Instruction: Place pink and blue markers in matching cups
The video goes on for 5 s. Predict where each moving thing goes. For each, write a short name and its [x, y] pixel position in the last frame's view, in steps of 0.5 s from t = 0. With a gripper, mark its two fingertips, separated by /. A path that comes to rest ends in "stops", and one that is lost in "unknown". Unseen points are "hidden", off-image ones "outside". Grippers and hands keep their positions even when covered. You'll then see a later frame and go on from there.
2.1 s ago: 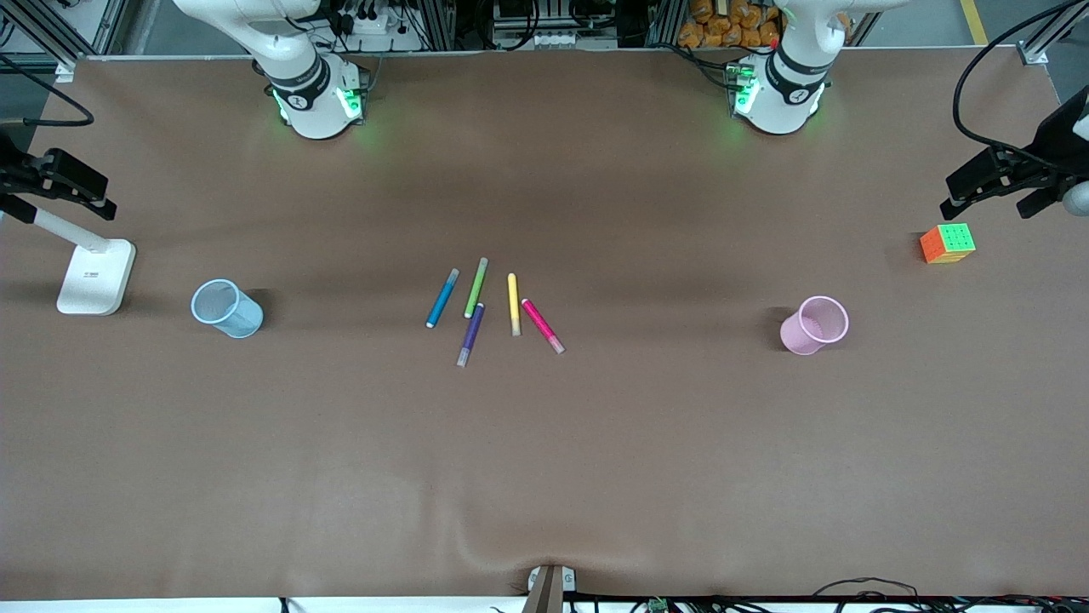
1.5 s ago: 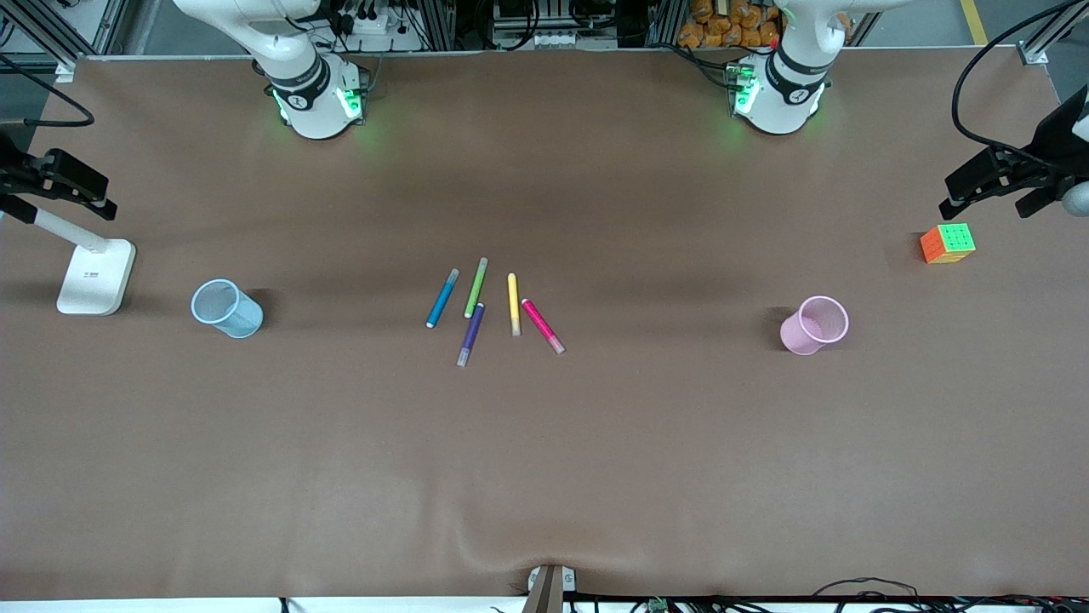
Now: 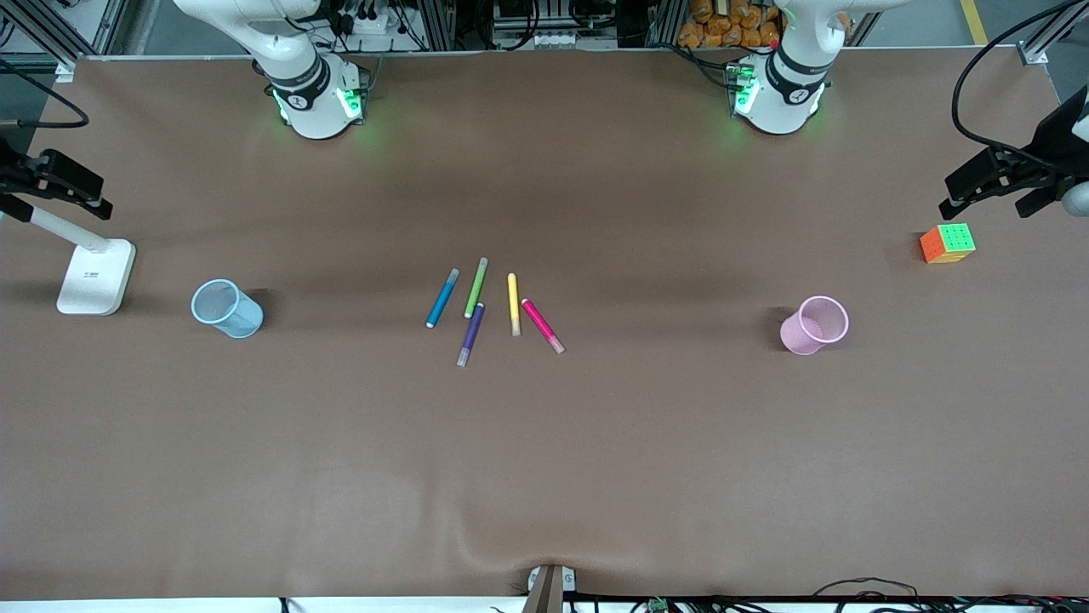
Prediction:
robot's left gripper: [954, 223]/[1025, 221] [954, 223]/[1025, 221] [954, 223]/[1025, 221] [954, 223]/[1025, 221] [954, 223]/[1025, 221] [953, 223]/[1024, 221] [953, 224]/[1024, 221] [952, 224]/[1023, 221] [900, 245]/[966, 240] [815, 285]/[872, 272] [704, 316]/[753, 294]

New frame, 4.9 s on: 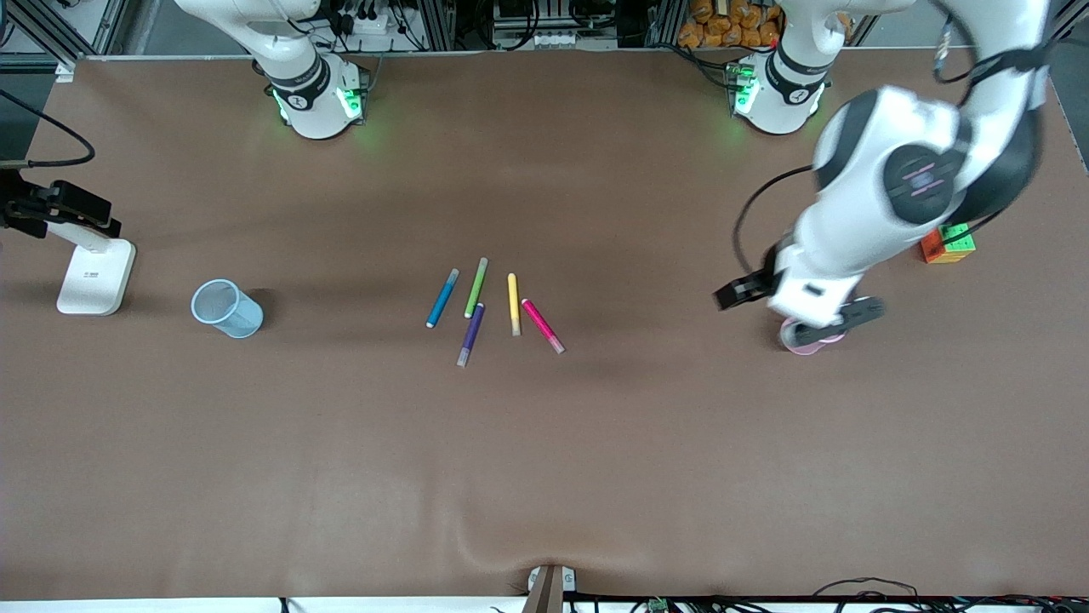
pink marker: [543, 325] [543, 325] [543, 325] [543, 325] [543, 325] [543, 325] [543, 325] [543, 325] [548, 331] [556, 341] [590, 344]
robot's left gripper: [729, 308]/[780, 289] [658, 336]/[701, 309] [626, 348]/[663, 318] [584, 353]/[619, 321] [562, 347]/[596, 317] [542, 347]/[576, 319] [533, 344]/[565, 317] [539, 345]/[556, 330] [545, 342]/[552, 337] [554, 354]/[560, 349] [594, 357]/[601, 351]
robot's right gripper: [48, 231]/[116, 231] [50, 232]/[118, 231] [50, 232]/[118, 231] [54, 228]/[121, 227] [54, 228]/[122, 227] [67, 226]/[132, 224] [75, 223]/[139, 223] [100, 217]/[161, 220] [132, 213]/[191, 220] [181, 211]/[240, 218] [240, 234]/[296, 244]

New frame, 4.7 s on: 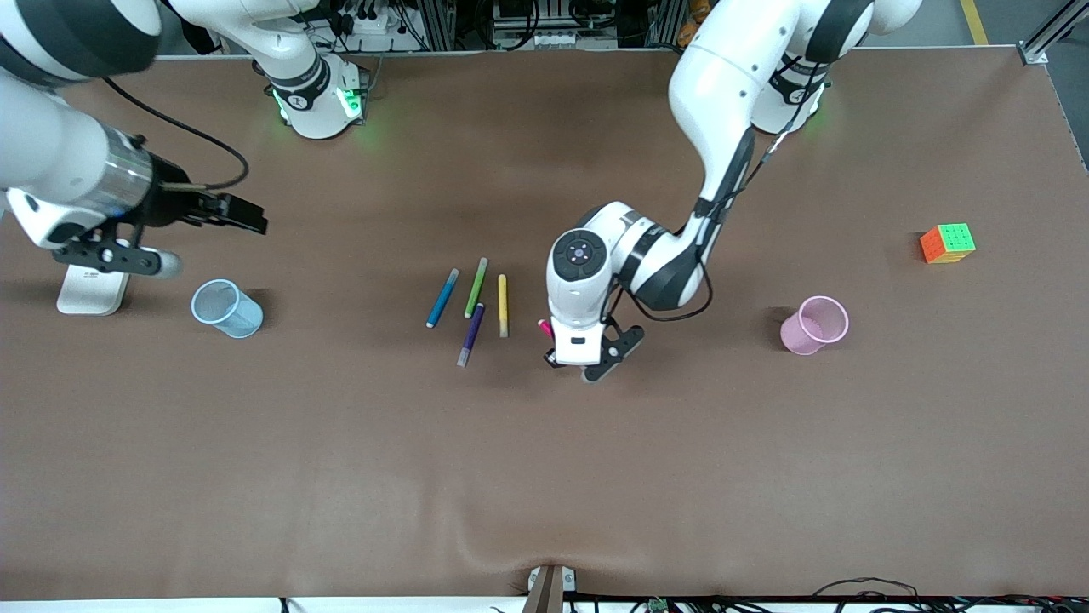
pink marker: [560, 346] [615, 343] [657, 341] hidden [827, 347] hidden [853, 334] [851, 327] [842, 323] [830, 325] hidden
blue marker: [442, 298] [442, 298] [442, 298] [442, 298] [442, 298] [442, 298] [441, 297] [437, 297] [413, 304] [342, 314] [233, 310]
robot's left gripper: [571, 359]/[578, 353] [617, 355]/[624, 349] [690, 357]/[697, 350] [768, 358]/[776, 351] [834, 357]/[842, 349] [860, 349]/[866, 340] [868, 338]/[872, 330] [863, 333]/[866, 324] [857, 327]/[860, 317] [855, 334]/[861, 313] [851, 347]/[862, 317]
robot's right gripper: [204, 219]/[263, 226] [272, 246]/[327, 257] [350, 266]/[402, 274] [388, 278]/[436, 287] [409, 293]/[453, 302] [414, 310]/[446, 317] [418, 320]/[437, 325] [424, 322]/[432, 324] [413, 331]/[420, 333] [327, 353]/[336, 353] [213, 348]/[222, 345]

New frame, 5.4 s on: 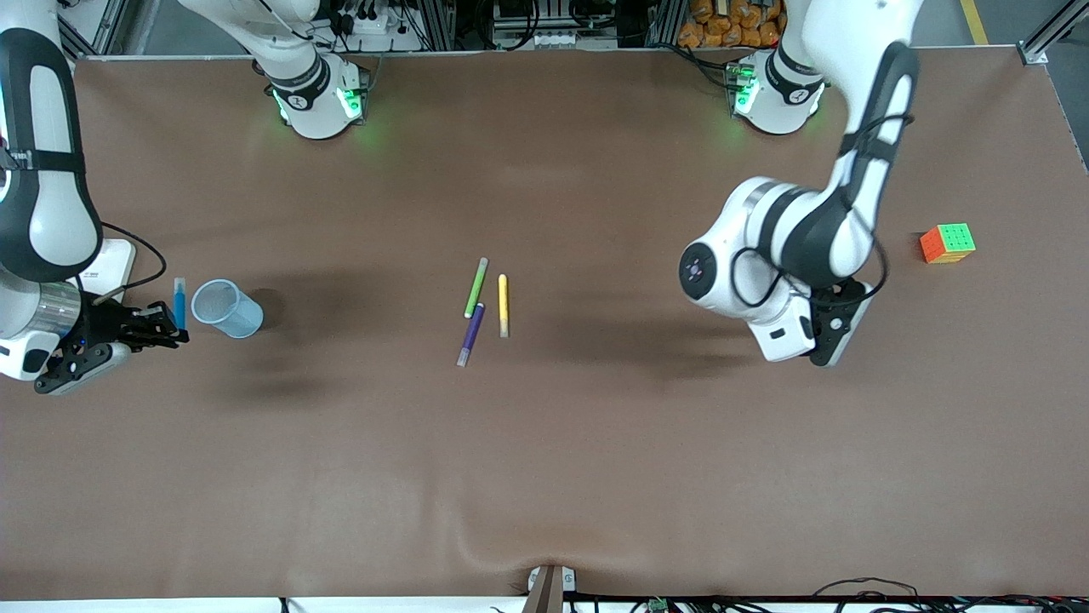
blue marker: [180, 308] [197, 317] [210, 317] [215, 315] stops
robot's left gripper: [843, 341]/[861, 309] [840, 310]/[868, 281] [884, 282]/[923, 259] [908, 252]/[962, 238] [923, 227]/[993, 218] [940, 213]/[1010, 207] [948, 200]/[1020, 195] stops
robot's right gripper: [177, 342]/[185, 338] [195, 345]/[202, 339] [209, 343]/[216, 337] [218, 338]/[224, 332] [206, 335]/[225, 317] [182, 345]/[214, 316] [167, 319]/[202, 304] [157, 281]/[203, 276] [109, 249]/[167, 247] [32, 230]/[105, 229] [29, 197]/[109, 196]

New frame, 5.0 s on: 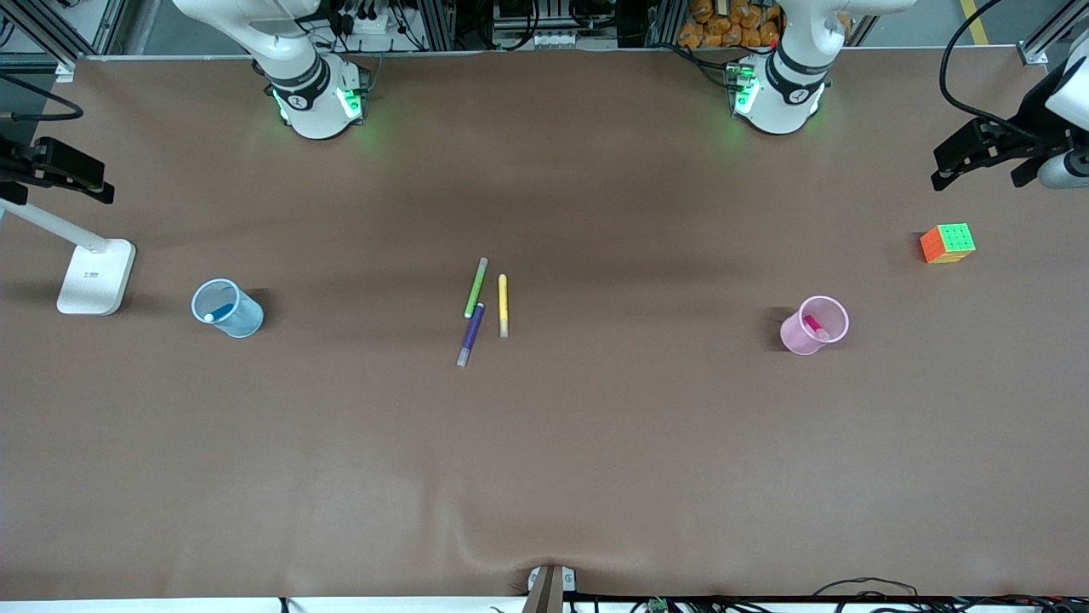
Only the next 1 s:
robot's right gripper: [29, 197]/[109, 195] [32, 175]/[111, 175] [25, 172]/[103, 174]

